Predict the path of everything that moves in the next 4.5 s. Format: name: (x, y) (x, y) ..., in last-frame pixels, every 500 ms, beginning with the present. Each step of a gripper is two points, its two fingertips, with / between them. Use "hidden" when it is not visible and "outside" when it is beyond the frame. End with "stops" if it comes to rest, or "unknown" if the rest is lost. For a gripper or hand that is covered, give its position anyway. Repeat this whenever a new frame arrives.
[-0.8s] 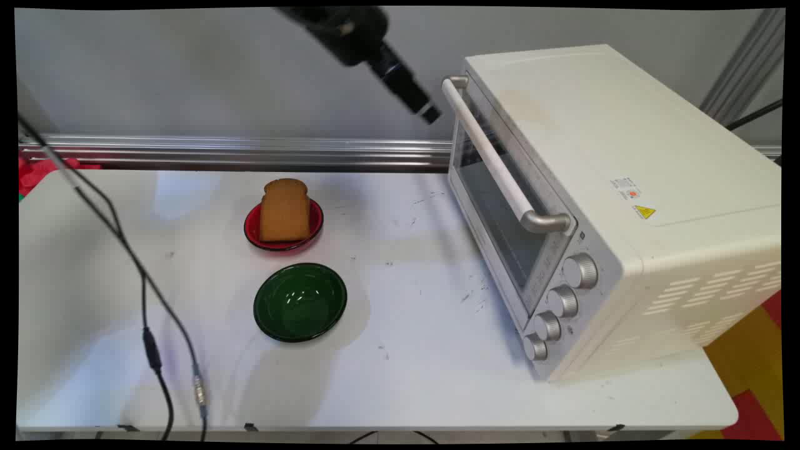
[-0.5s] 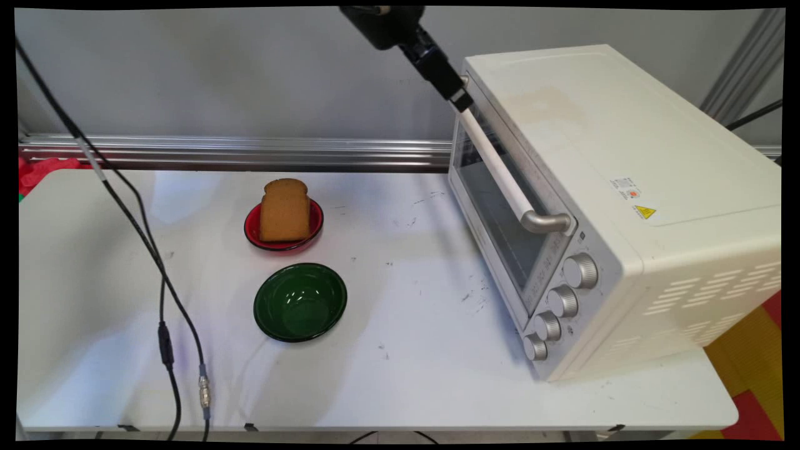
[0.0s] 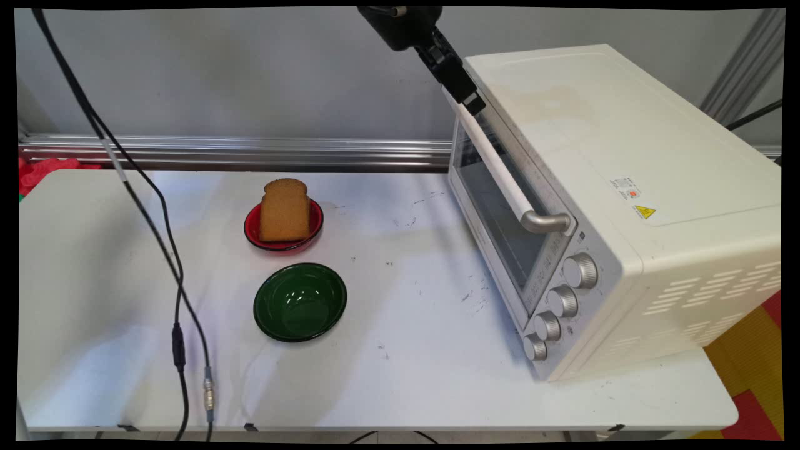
glass oven door with handle: (499, 191) (499, 191) (499, 191) (499, 191) (491, 193) (474, 199) (456, 207) (444, 214) (434, 226) (428, 235)
black robot gripper: (480, 110)/(472, 104) (482, 106)/(474, 103) (494, 119)/(480, 115) (496, 131)/(483, 127) (484, 145)/(471, 139) (452, 162)/(437, 156) (421, 182)/(400, 176) (405, 203)/(377, 198) (386, 220)/(360, 217) (371, 230)/(348, 228)

